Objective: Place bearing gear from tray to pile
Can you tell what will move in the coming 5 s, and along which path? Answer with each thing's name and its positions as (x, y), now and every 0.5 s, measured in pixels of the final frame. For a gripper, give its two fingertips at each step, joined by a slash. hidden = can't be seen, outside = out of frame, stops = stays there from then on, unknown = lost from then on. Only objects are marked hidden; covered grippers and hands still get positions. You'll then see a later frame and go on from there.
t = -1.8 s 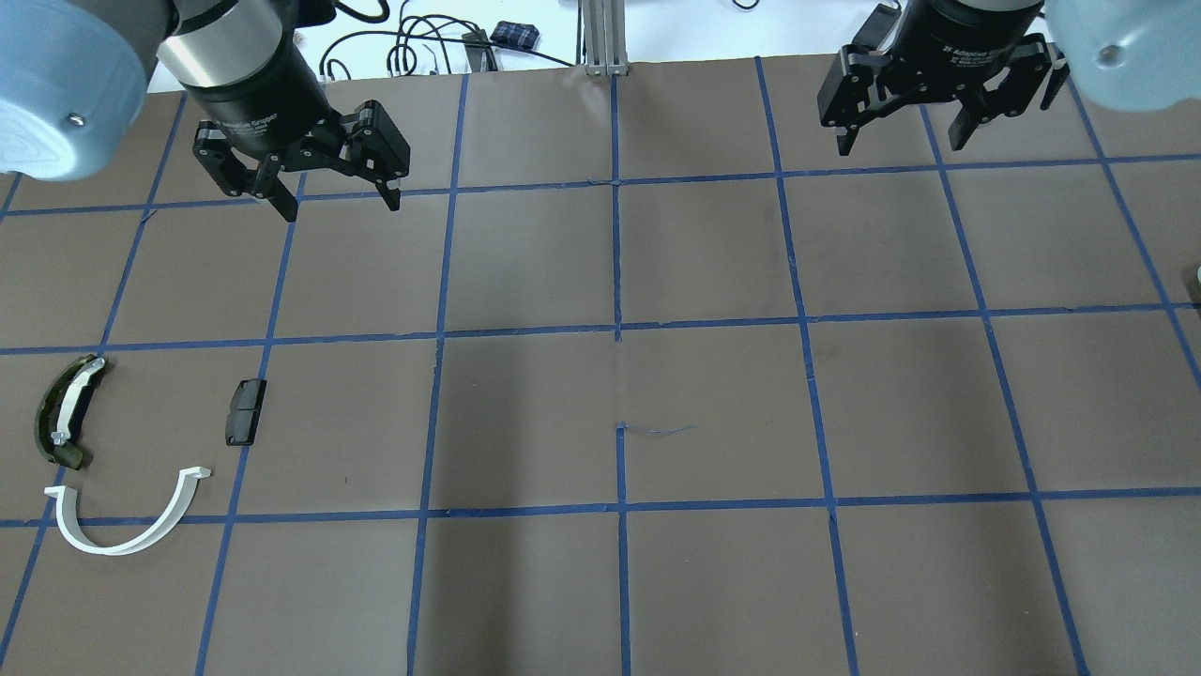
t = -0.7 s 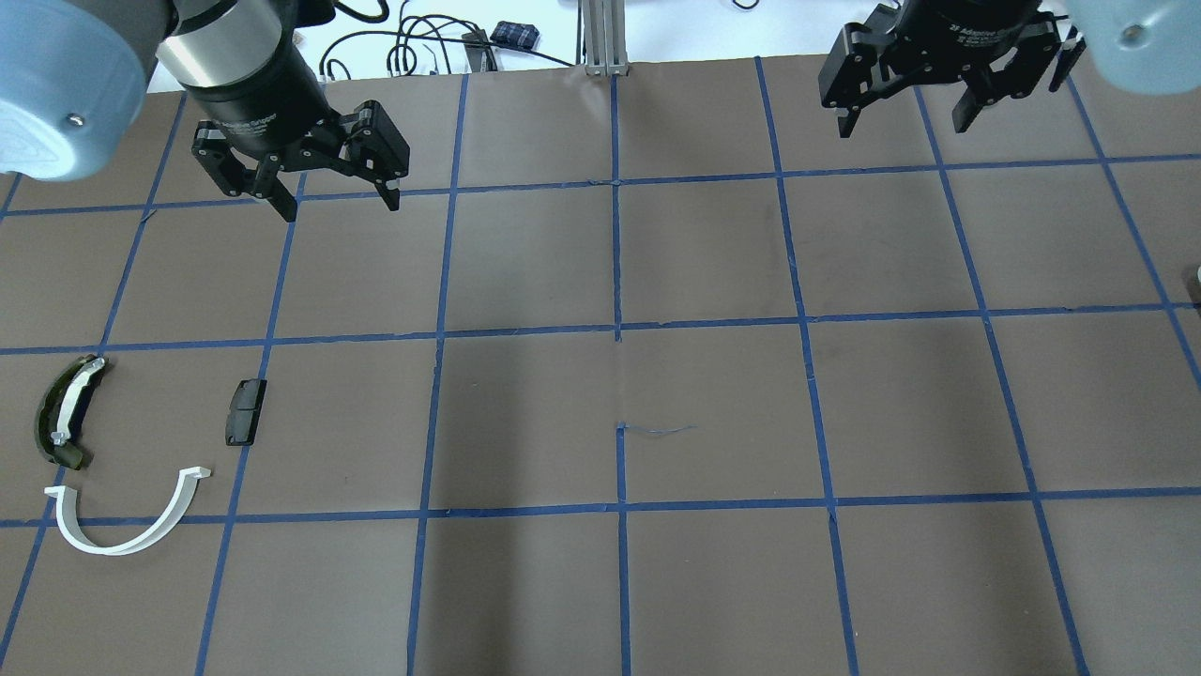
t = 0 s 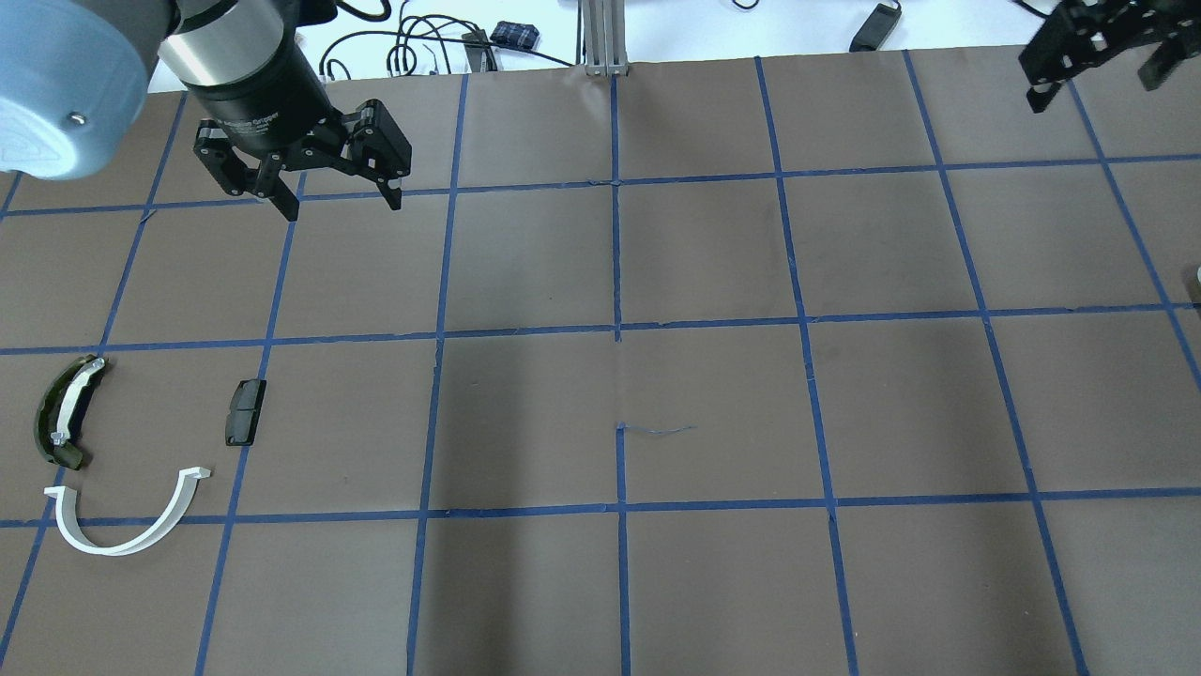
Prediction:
small black bearing gear: hidden hidden hidden hidden hidden hidden hidden hidden hidden (1011, 208) (829, 248)
robot's right gripper: (1043, 102)/(1148, 81) outside outside outside outside outside outside outside outside (1106, 212)/(1126, 206) (820, 238)/(841, 235)

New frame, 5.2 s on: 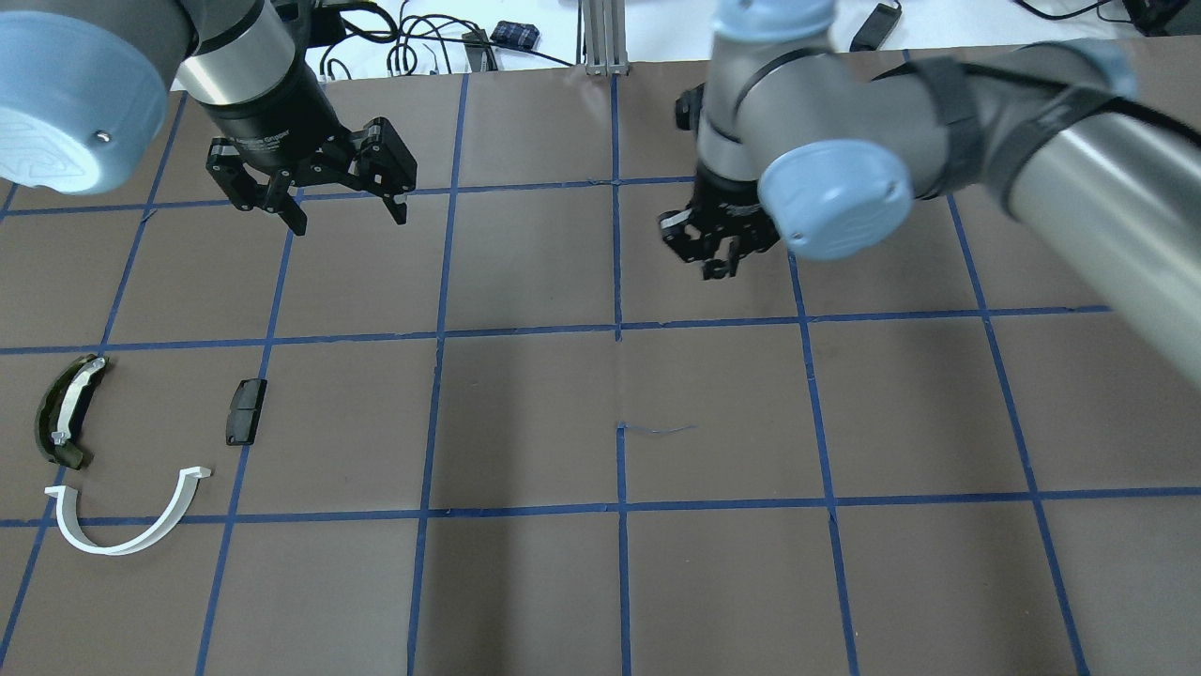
small black bearing gear: (715, 272) (623, 328) (603, 353) (606, 357) (606, 357) (606, 357) (606, 357) (605, 355) (594, 344) (583, 332) (472, 330)
robot's left gripper: (308, 228)/(399, 217) (306, 232)/(396, 223) (324, 264)/(406, 254) (362, 289)/(440, 277) (492, 310)/(565, 294) (564, 340)/(632, 332) (571, 352)/(637, 348) (574, 361)/(635, 358) (596, 361)/(618, 359) (594, 340)/(611, 338) (478, 314)/(496, 314)
robot's right gripper: (712, 271)/(732, 269) (612, 332)/(630, 330) (589, 344)/(610, 341) (606, 300)/(670, 286) (828, 196)/(899, 175) (1094, 205)/(1161, 177) outside outside outside outside outside

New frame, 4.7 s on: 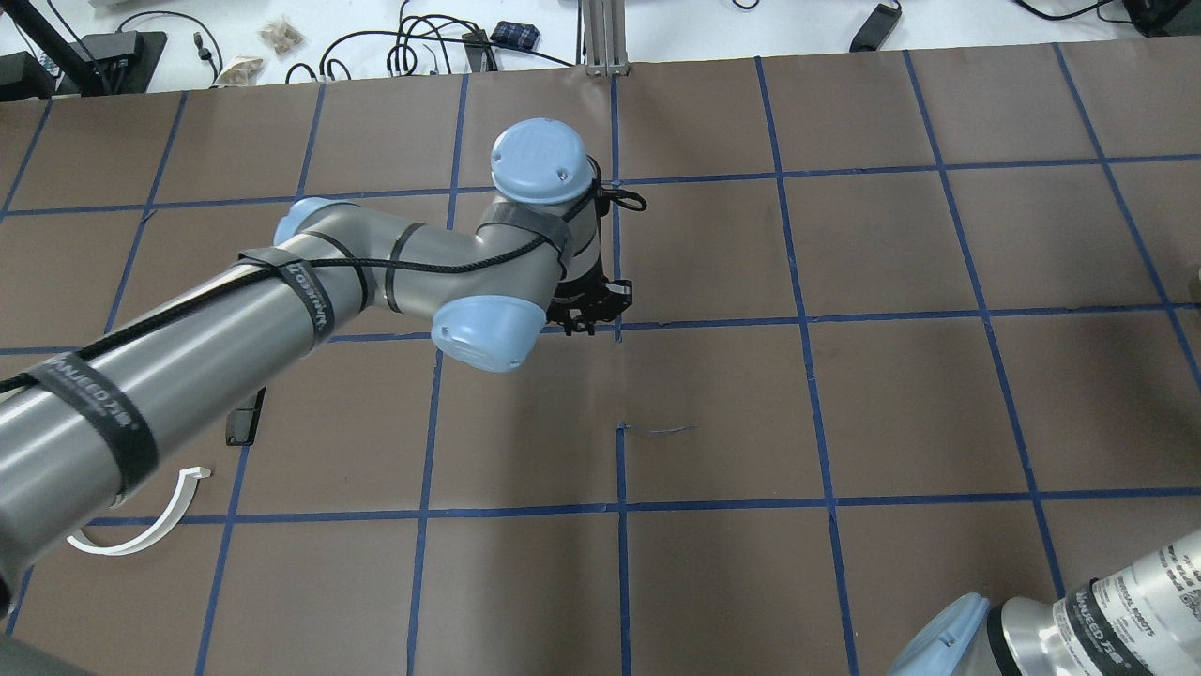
small black bearing gear: (580, 329) (420, 331) (269, 335) (224, 367) (180, 400) (175, 410) (175, 413) (175, 413) (175, 413) (175, 413) hidden
small black bearing gear: hidden hidden hidden hidden (657, 272) (613, 307) (586, 336) stops
robot's left gripper: (572, 329)/(590, 328) (417, 312)/(436, 313) (252, 338)/(271, 340) (161, 400)/(178, 401) (166, 409)/(182, 410) (147, 377)/(187, 381) (170, 285)/(223, 296) (279, 268)/(334, 273) (400, 315)/(457, 313) (503, 326)/(559, 319) (555, 317)/(610, 312)
robot's right gripper: outside outside (1171, 200)/(1186, 193) (893, 190)/(912, 187) (666, 264)/(685, 262) (594, 316)/(612, 312) (580, 324)/(600, 320) (566, 290)/(630, 276) (674, 223)/(755, 214) (798, 202)/(896, 193) (804, 190)/(904, 182)

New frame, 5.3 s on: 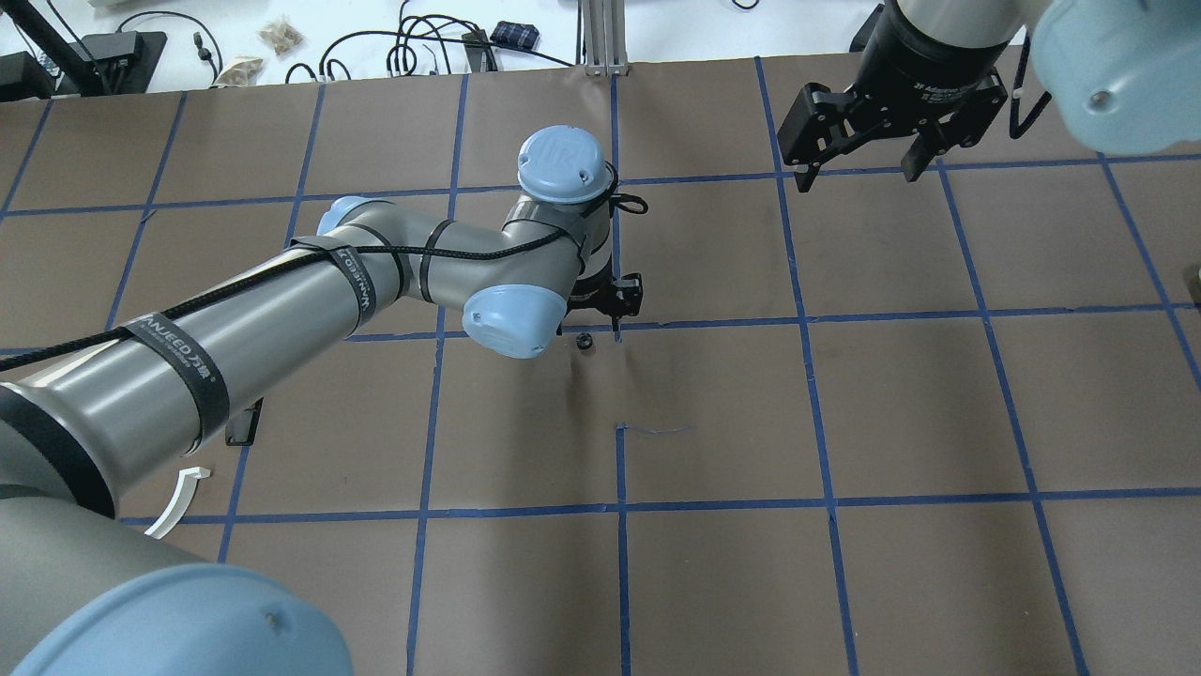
small black bearing gear: (584, 342) (584, 342) (584, 342) (584, 342) (584, 342) (520, 312) (332, 305) (178, 346) (119, 407) (133, 406) (146, 406)
robot's left gripper: (561, 328)/(612, 324) (561, 334)/(611, 330) (562, 339)/(609, 335) (567, 343)/(603, 340) (576, 343)/(593, 342) (528, 314)/(546, 313) (331, 292)/(349, 293) (147, 357)/(164, 359) (117, 411)/(133, 412) (139, 409)/(154, 410) (141, 406)/(156, 408)

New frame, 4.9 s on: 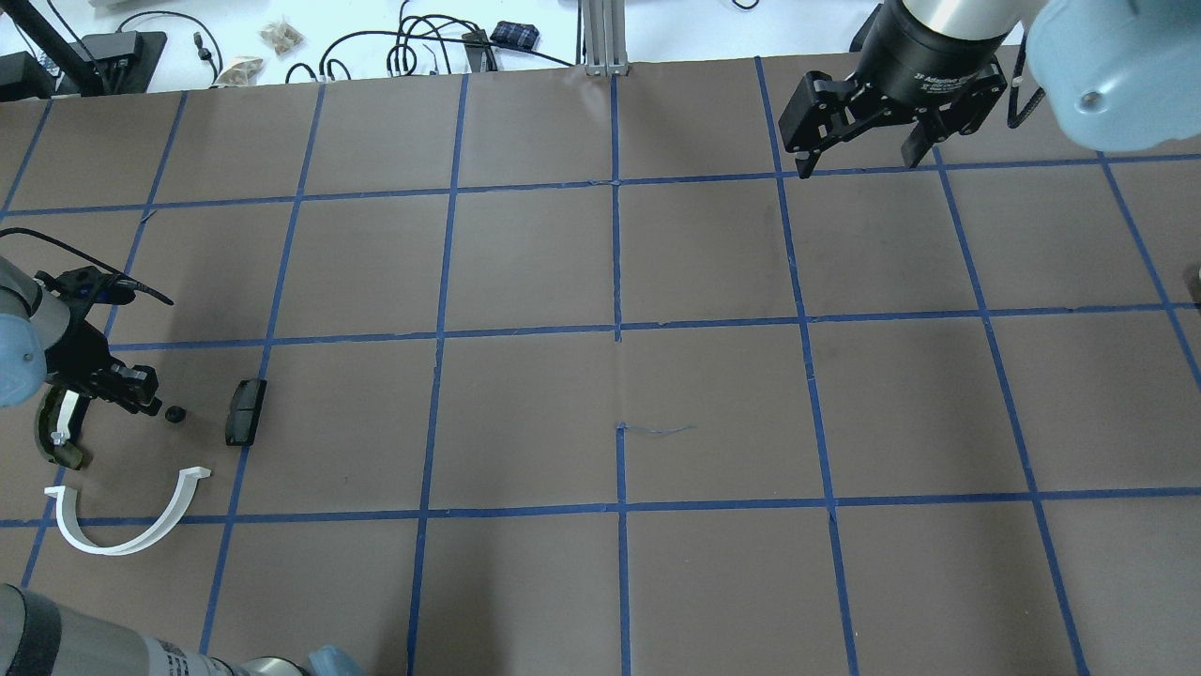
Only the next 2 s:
robot's left gripper: (140, 407)/(155, 408) (137, 401)/(162, 403) (115, 353)/(172, 362) (150, 317)/(218, 326) (193, 250)/(285, 254)
robot's right gripper: (804, 169)/(903, 160) (804, 169)/(903, 160) (806, 160)/(905, 151) (812, 141)/(913, 137) (812, 145)/(914, 144)

